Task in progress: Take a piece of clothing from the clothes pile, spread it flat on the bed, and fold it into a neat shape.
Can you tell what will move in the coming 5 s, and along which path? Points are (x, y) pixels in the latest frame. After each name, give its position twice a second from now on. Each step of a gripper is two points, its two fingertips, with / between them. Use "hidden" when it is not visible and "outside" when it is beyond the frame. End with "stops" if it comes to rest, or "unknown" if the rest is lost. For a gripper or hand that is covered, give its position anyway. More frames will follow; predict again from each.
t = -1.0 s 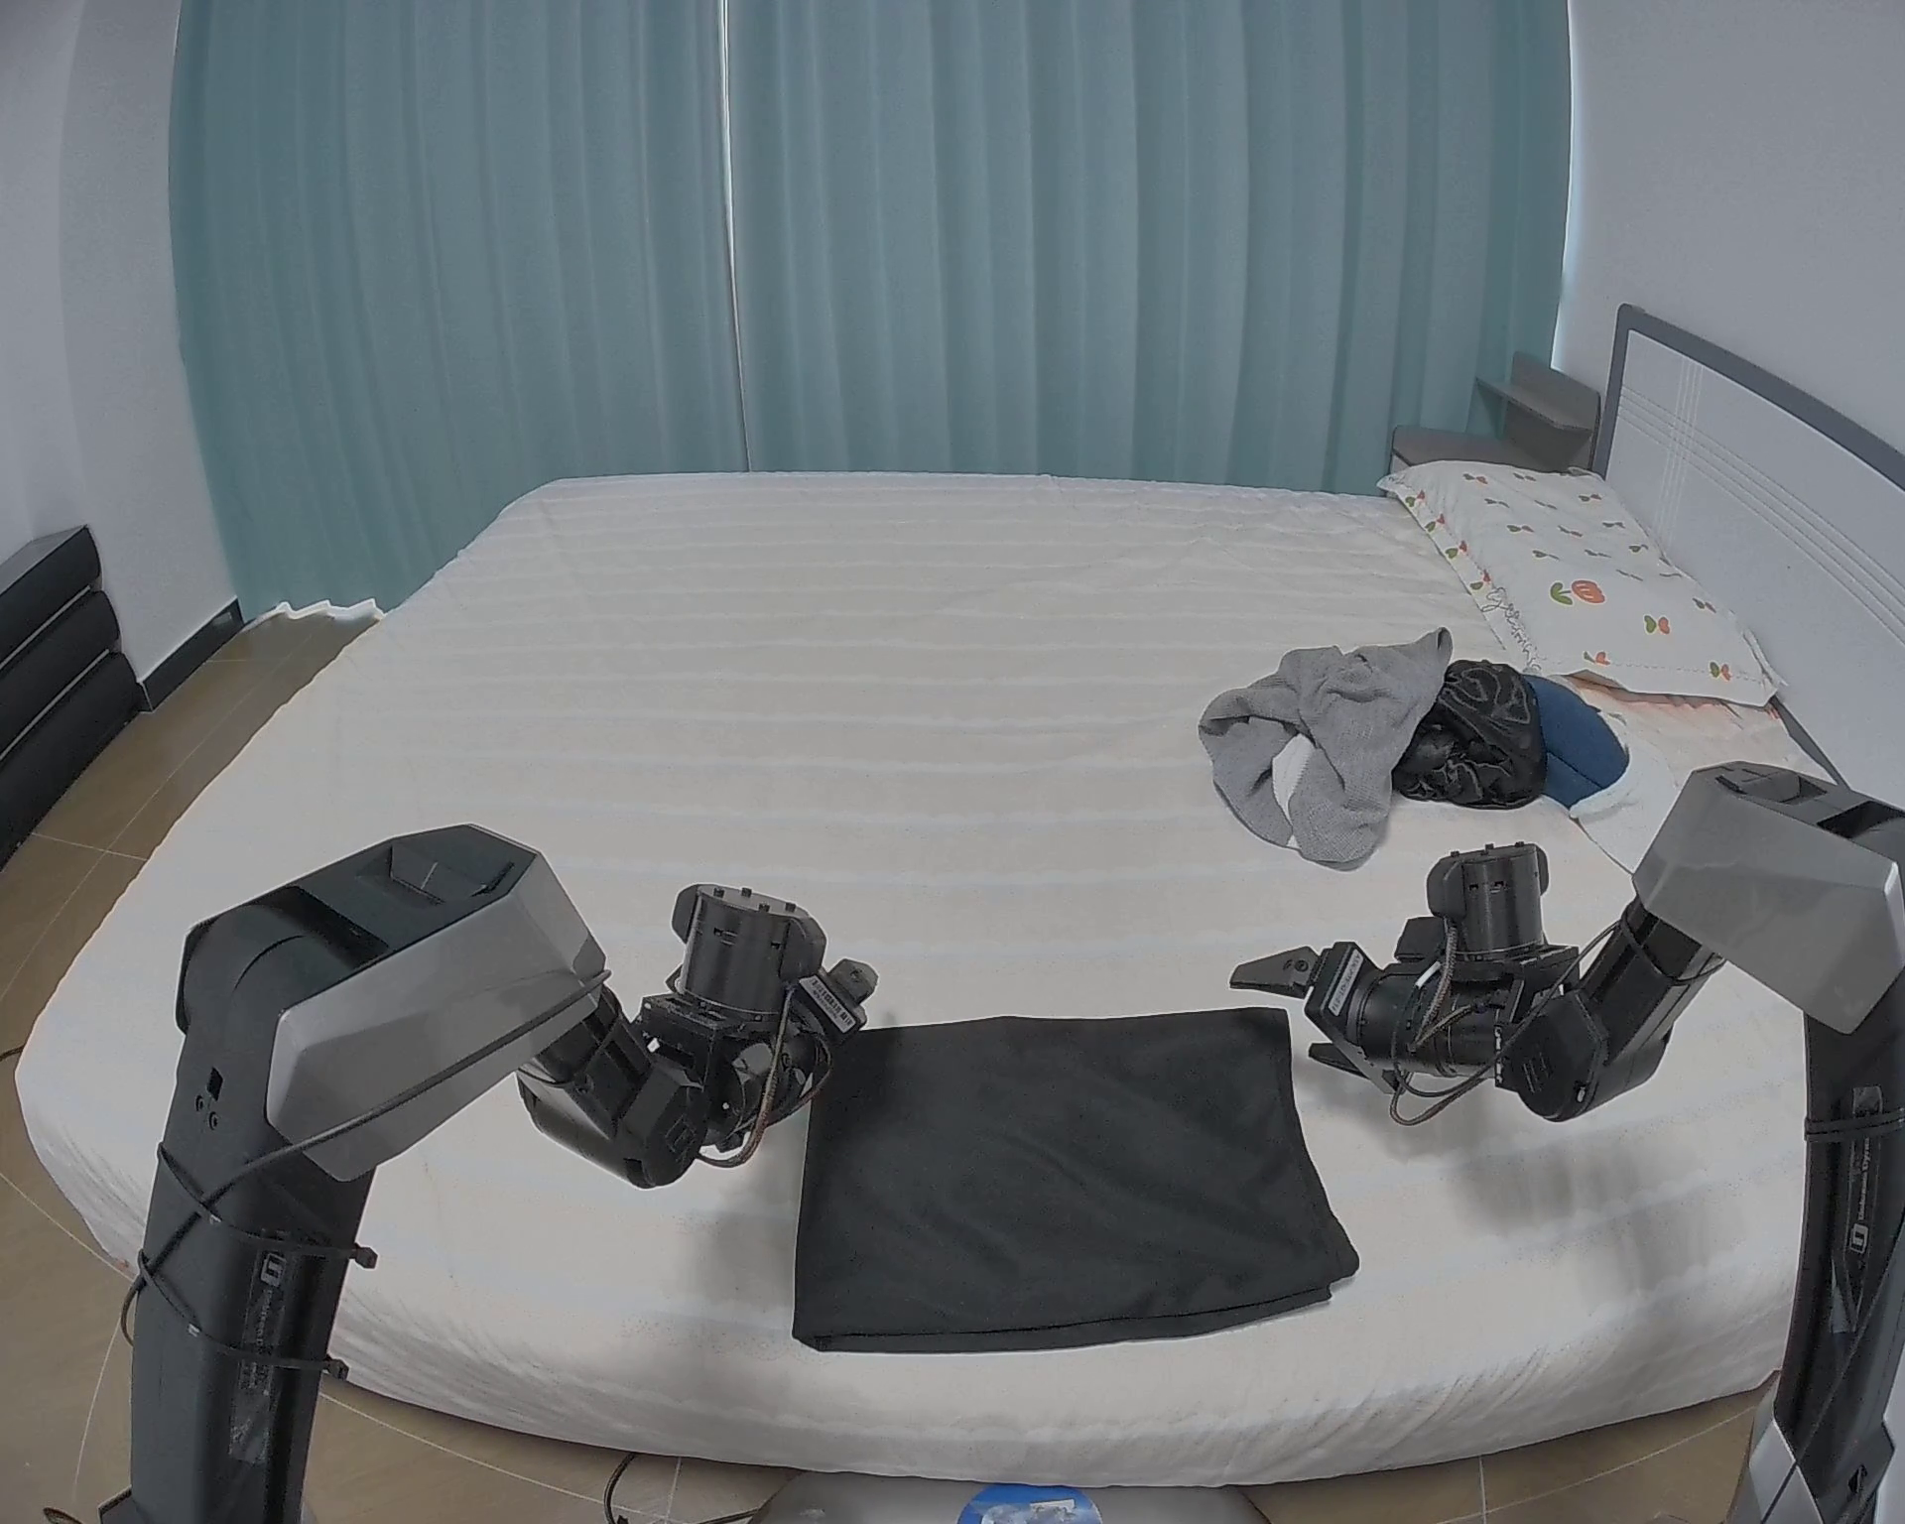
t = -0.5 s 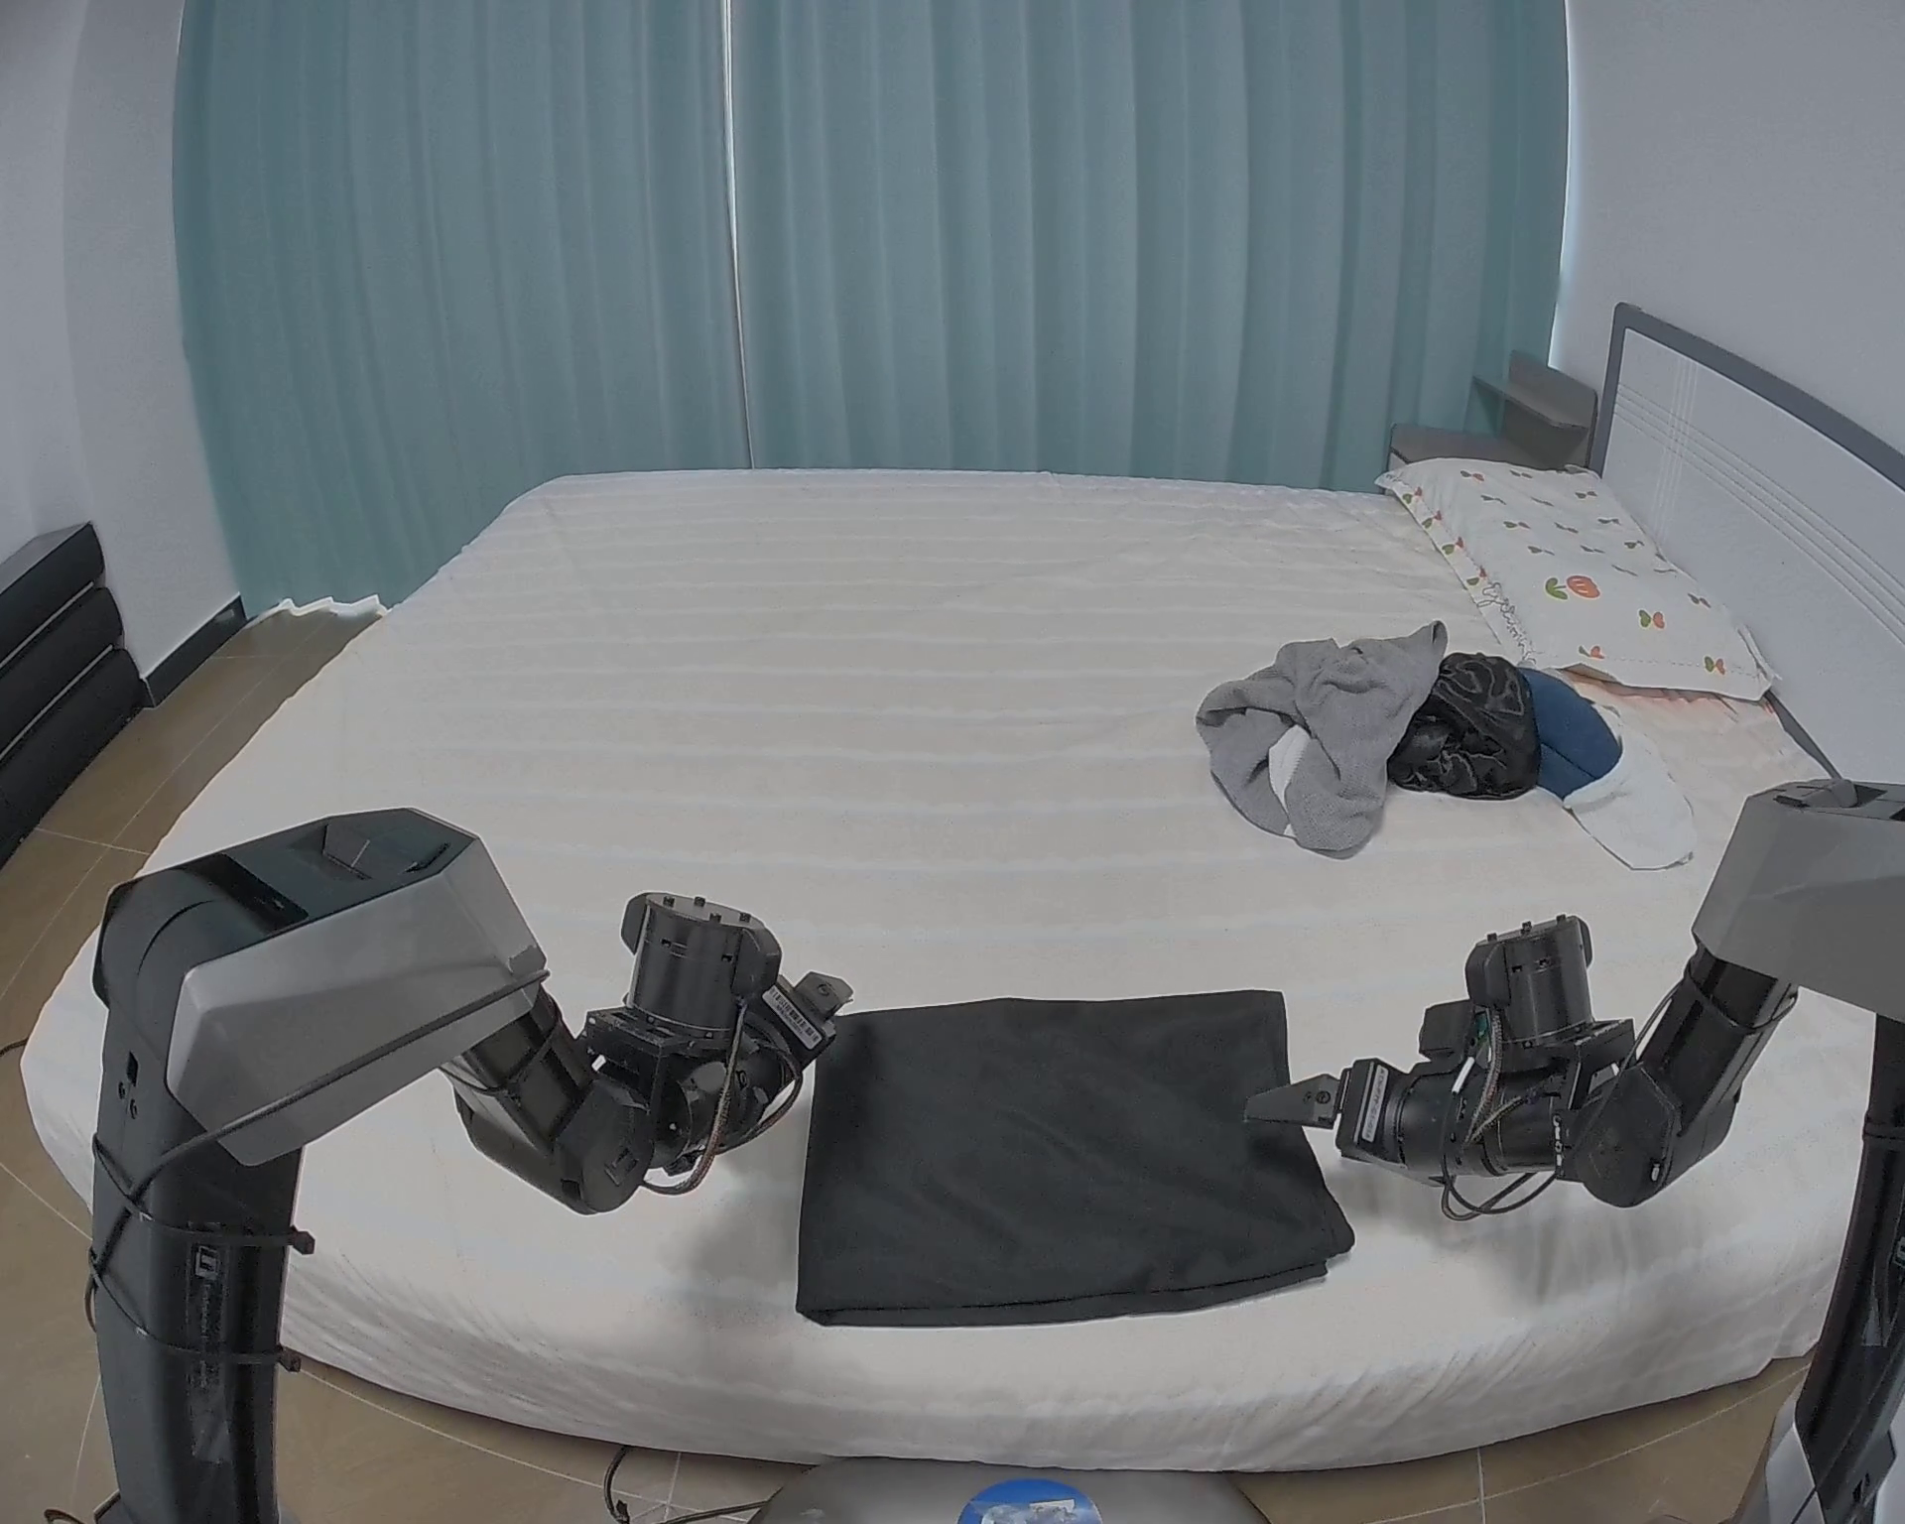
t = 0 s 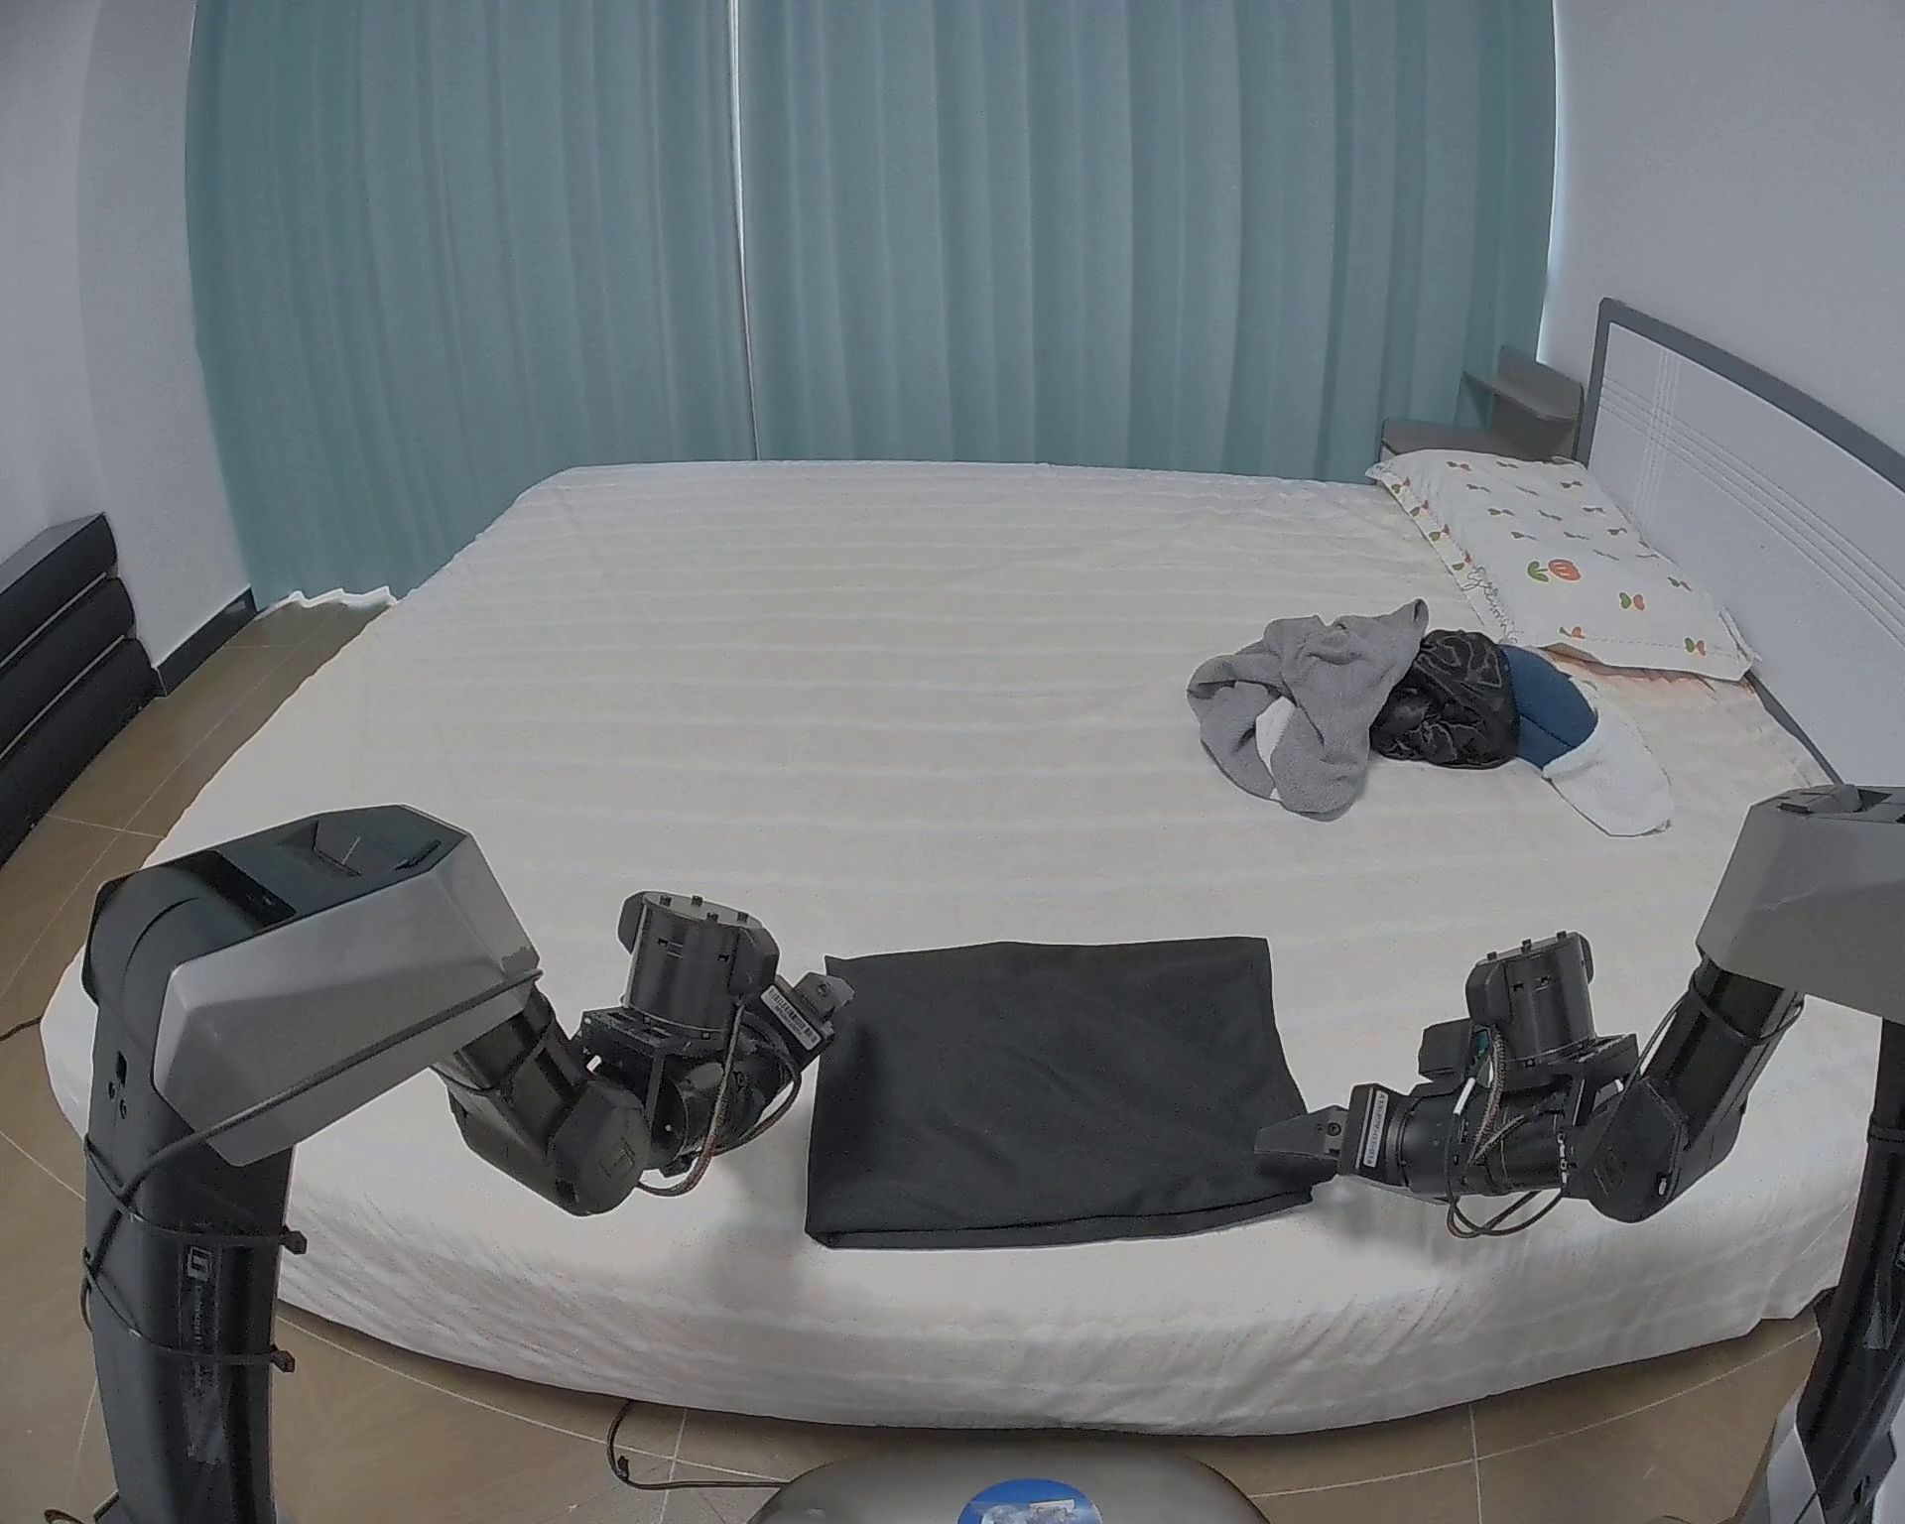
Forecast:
robot's left gripper: (748, 1086)/(840, 995) (748, 1083)/(840, 992) (765, 1083)/(856, 992) (793, 1084)/(899, 1022) (812, 1083)/(912, 1027) (853, 1053)/(859, 1049) (847, 1050)/(853, 1046) (840, 1046)/(846, 1041) stops
robot's right gripper: (1271, 1129)/(1335, 1151) (1312, 1158)/(1318, 1160) (1290, 1145)/(1365, 1161) (1294, 1060)/(1384, 1103) (1288, 1036)/(1373, 1088) (1303, 1013)/(1383, 1070) (1308, 1004)/(1386, 1064) (1305, 1007)/(1384, 1067) stops

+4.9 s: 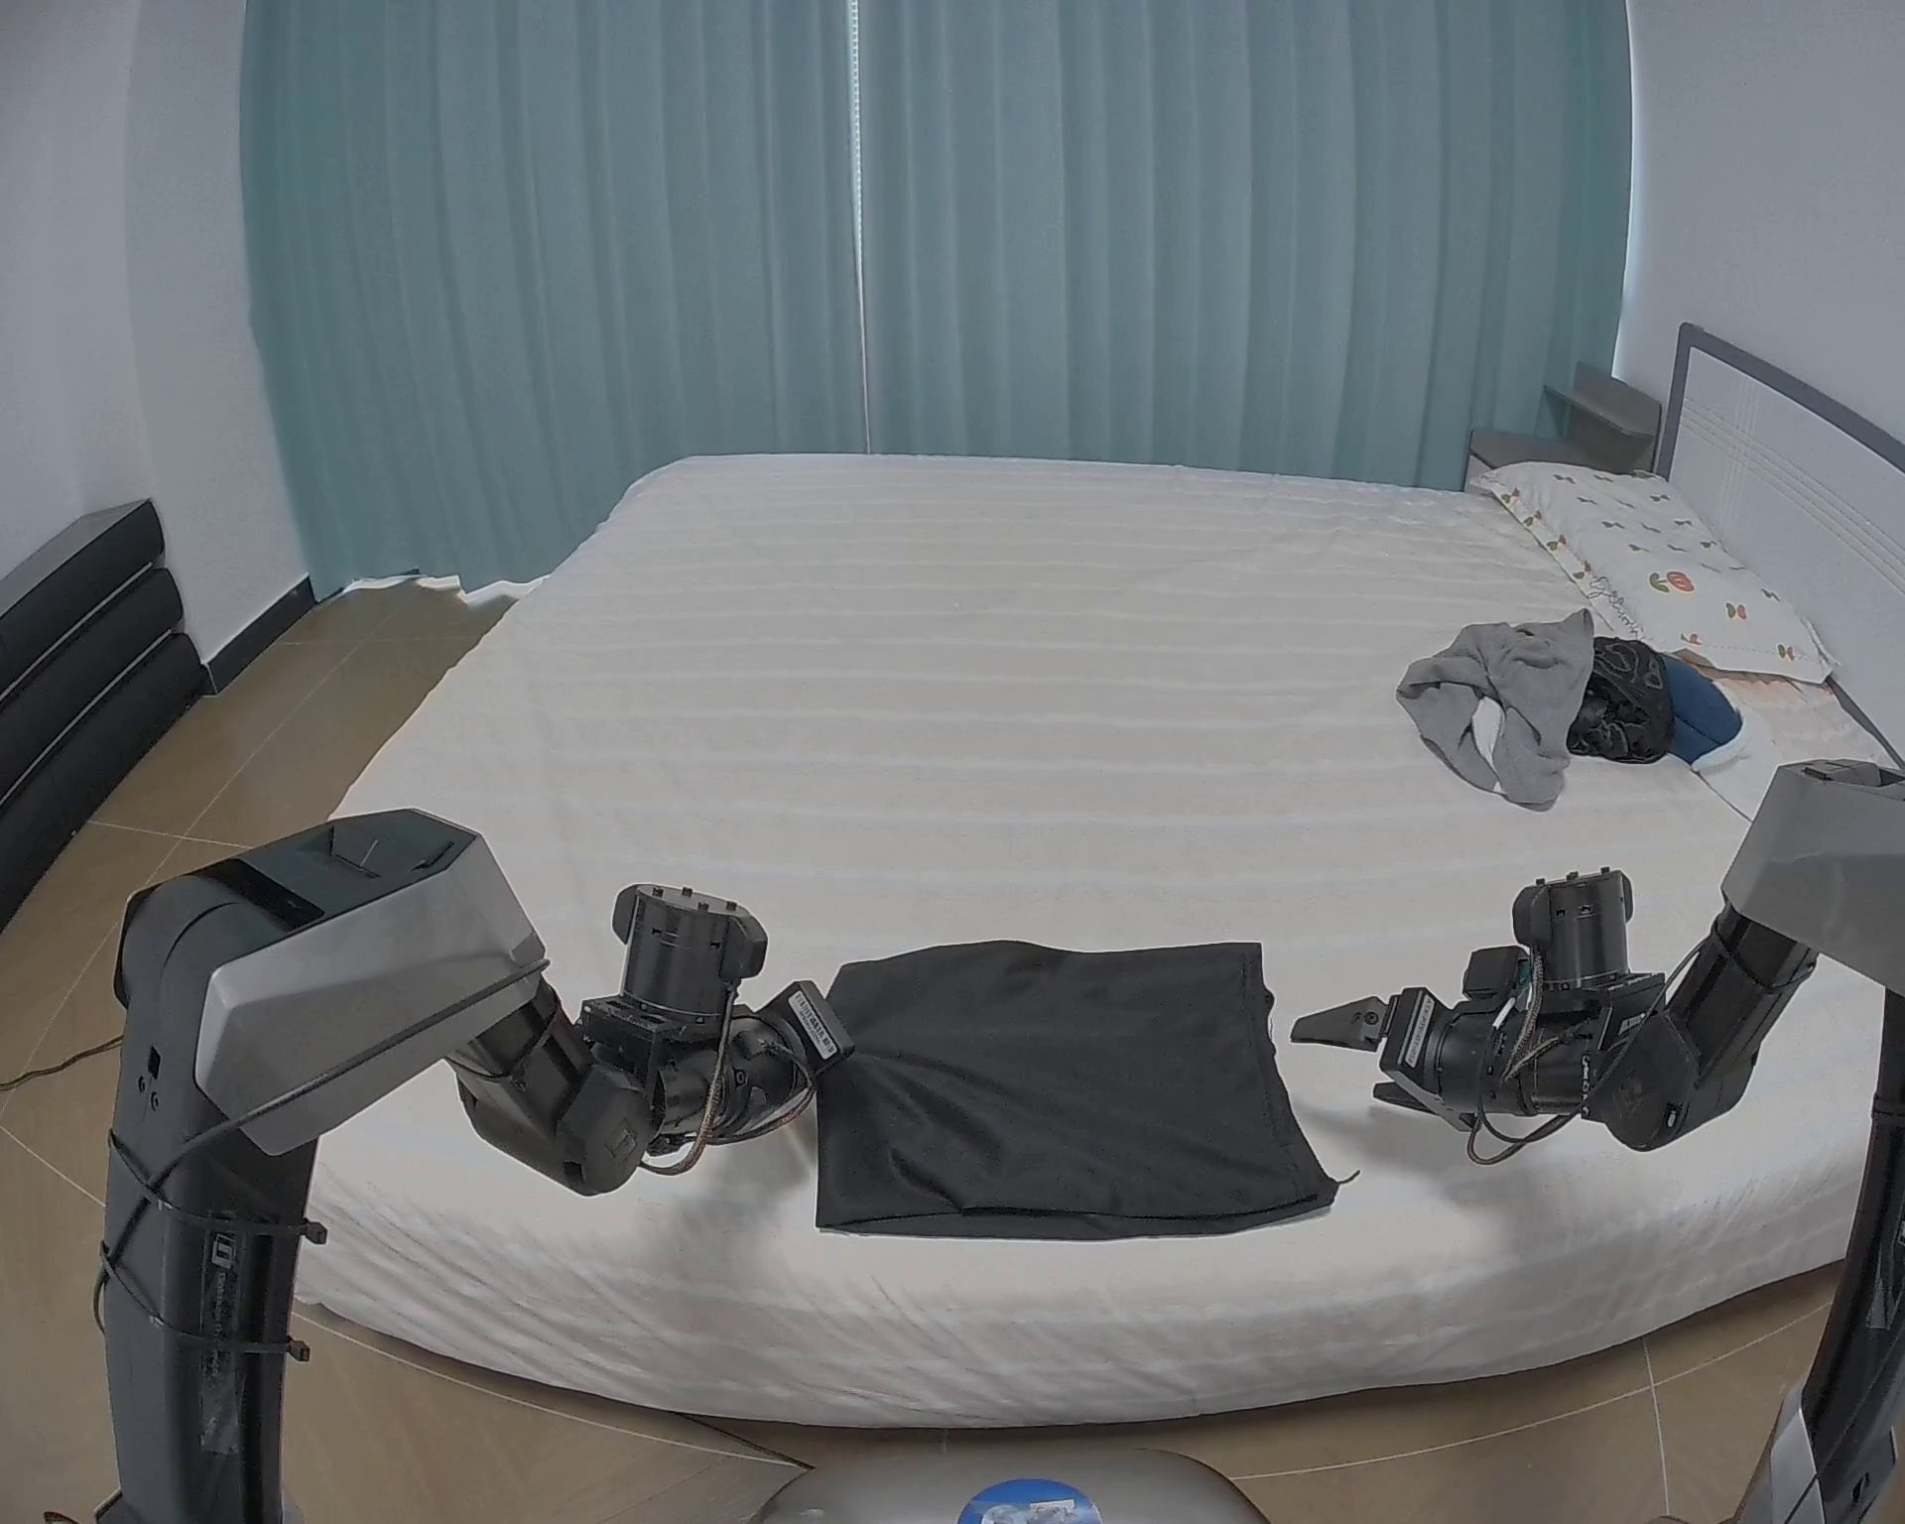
robot's left gripper: (826, 1048)/(832, 1044) (823, 1064)/(854, 1040) (786, 1098)/(884, 1020) (736, 1078)/(827, 984) (580, 941)/(676, 831) (241, 835)/(355, 740) outside/(69, 977) outside outside (20, 1237)/(133, 1268) (54, 1246)/(174, 1298)
robot's right gripper: (1299, 1017)/(1378, 1076) (1299, 1016)/(1378, 1075) (1295, 1019)/(1375, 1078) (1273, 995)/(1358, 1052) (1341, 884)/(1436, 945) (1587, 836)/(1680, 872) (1755, 1110)/(1840, 1078) (1843, 1263)/outside (1877, 1212)/outside (1813, 1257)/outside (1776, 1294)/(1880, 1227)

